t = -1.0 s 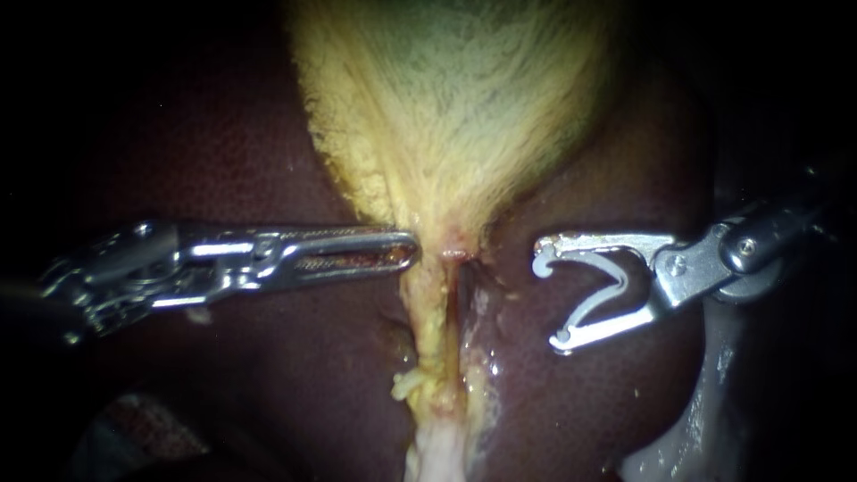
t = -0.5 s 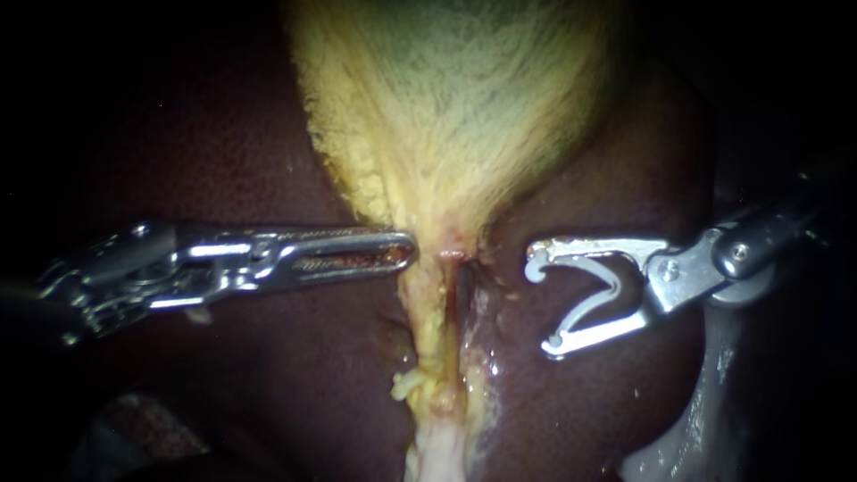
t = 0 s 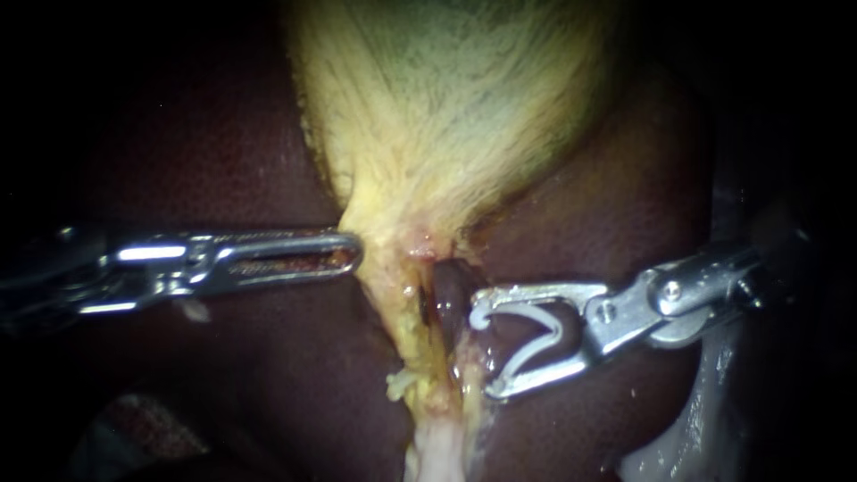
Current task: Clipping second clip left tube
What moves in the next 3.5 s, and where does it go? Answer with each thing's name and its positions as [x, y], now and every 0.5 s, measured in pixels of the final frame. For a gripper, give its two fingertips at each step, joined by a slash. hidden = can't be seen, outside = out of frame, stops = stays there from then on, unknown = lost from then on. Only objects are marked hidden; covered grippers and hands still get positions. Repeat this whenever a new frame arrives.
white surgical clip: [517, 343] [453, 359] [435, 349] [427, 349] [406, 367] [398, 379] [398, 388] [398, 396]
yellowish duct tube: [402, 321] [387, 319] [383, 319] [382, 319] [386, 321] stops
left gripper: [362, 248]/[358, 258] [345, 252]/[341, 261] [343, 253]/[339, 262] [344, 255]/[340, 265] [350, 254]/[346, 263] stops
right gripper: [474, 299]/[490, 395] [412, 317]/[424, 407] [401, 311]/[407, 395] [398, 311]/[403, 393] [374, 335]/[382, 413] [363, 356]/[371, 419] [362, 375]/[367, 415] [360, 395]/[363, 412]

